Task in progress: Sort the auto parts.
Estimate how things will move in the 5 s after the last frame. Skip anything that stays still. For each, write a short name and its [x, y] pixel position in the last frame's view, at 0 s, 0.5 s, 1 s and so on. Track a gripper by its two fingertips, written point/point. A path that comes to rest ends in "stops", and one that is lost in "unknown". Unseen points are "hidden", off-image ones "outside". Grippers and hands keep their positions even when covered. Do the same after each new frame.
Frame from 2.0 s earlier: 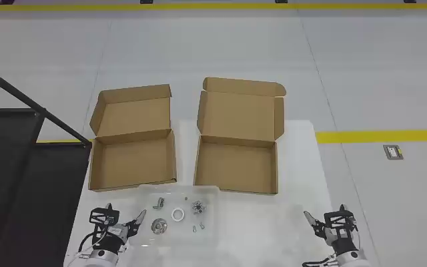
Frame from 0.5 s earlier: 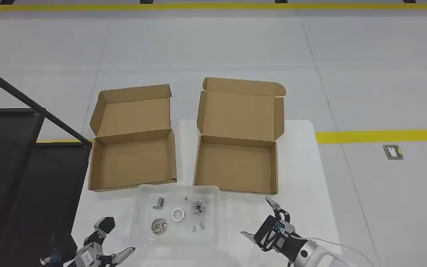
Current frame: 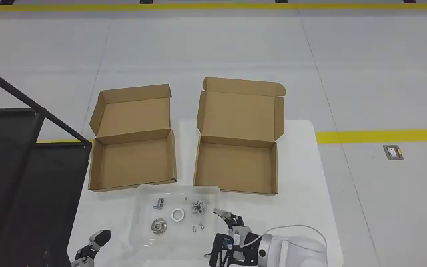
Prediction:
round perforated metal hub: [198, 207] [198, 207] [198, 207] [198, 207] [198, 207] [186, 204] [182, 208] [200, 178] hidden hidden hidden
left gripper: [109, 231]/[127, 266] [117, 236]/[125, 266] [110, 230]/[124, 262] [103, 225]/[122, 257] [99, 222]/[121, 254] stops
right gripper: [204, 256]/[213, 210] [202, 254]/[207, 212] [198, 244]/[200, 205] [195, 233]/[194, 197] [195, 218]/[192, 196] [185, 212]/[183, 200] [180, 214]/[176, 199] [195, 180]/[201, 171] [204, 165]/[214, 159] [209, 164]/[219, 157] [200, 165]/[214, 149]

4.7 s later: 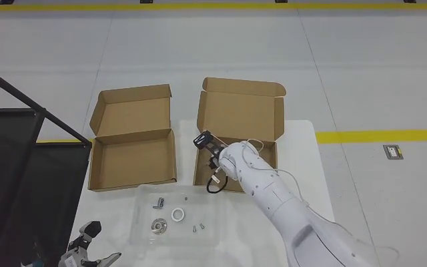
left gripper: [99, 222]/[121, 254] [95, 219]/[120, 248] [95, 217]/[120, 246] stops
right gripper: [211, 164]/[221, 156] [192, 166]/[209, 145] [182, 196]/[201, 163] [180, 219]/[194, 183] [182, 231]/[191, 200] [189, 238]/[195, 215] [197, 233]/[202, 220] [197, 225]/[201, 221] [190, 218]/[193, 213] [184, 211]/[187, 206] [196, 192]/[199, 189]

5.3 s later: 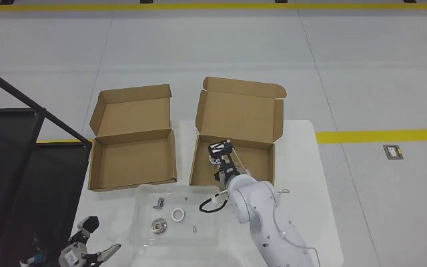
right gripper: [218, 167]/[222, 165] [237, 159]/[241, 158] [229, 162]/[239, 158] [221, 165]/[237, 157] [213, 168]/[236, 156] [191, 205]/[214, 173] [187, 226]/[188, 190] [181, 233]/[185, 194] [171, 236]/[186, 199] [177, 233]/[195, 208] [185, 233]/[201, 218]

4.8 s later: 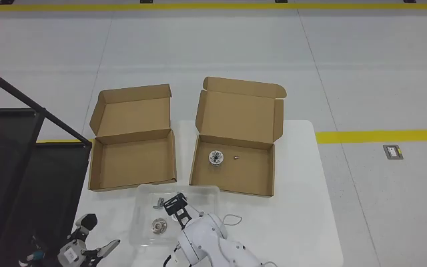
left gripper: [93, 214]/[120, 240] [92, 214]/[118, 239] [91, 213]/[117, 238] [91, 213]/[117, 238] [91, 213]/[117, 238] [91, 213]/[118, 238] [91, 213]/[118, 238] [91, 213]/[118, 238] [92, 213]/[119, 237] [93, 212]/[120, 237] [117, 211]/[140, 246]
right gripper: [183, 233]/[202, 216] [188, 232]/[200, 222] [191, 231]/[198, 226] [191, 227]/[195, 225] [188, 213]/[192, 210] [190, 207]/[194, 205] [222, 178]/[225, 177] [245, 166]/[249, 166] [241, 166]/[254, 164] [237, 167]/[259, 163] [231, 186]/[260, 177]

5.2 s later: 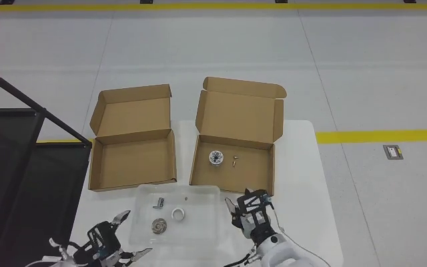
small metal bolt: [234, 164] [229, 164] [227, 169] [228, 176] [234, 178] [232, 178] [229, 176] stops
white ring: [177, 214] [177, 214] [177, 214] [177, 214] [177, 214] [177, 214] [177, 214] [177, 214] [178, 215] [179, 216] [132, 197]
left gripper: [130, 210]/[152, 249] [154, 205]/[171, 243] [160, 205]/[173, 242] [172, 203]/[177, 239] [171, 202]/[176, 238] [174, 201]/[178, 222] [176, 208]/[180, 219] [177, 209]/[180, 218] [177, 210]/[180, 219] [177, 211]/[181, 220] [128, 190]/[133, 199]
right gripper: [225, 198]/[256, 187] [226, 248]/[261, 218] [223, 243]/[256, 212] [222, 232]/[250, 196] stops

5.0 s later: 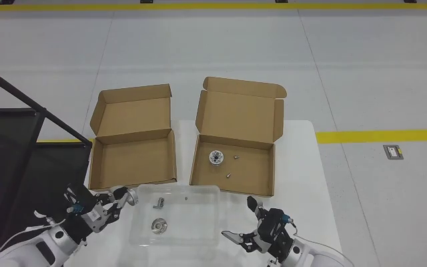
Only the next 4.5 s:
white ring: [132, 197] [128, 185] [123, 168] [120, 161] stops
left gripper: [128, 190]/[133, 199] [123, 179]/[128, 185] [117, 163]/[123, 167] [114, 156]/[120, 160] [110, 155]/[122, 159] [100, 148]/[125, 152] [109, 160]/[142, 181] [141, 196]/[162, 224] [148, 199]/[166, 225] [158, 200]/[175, 218]

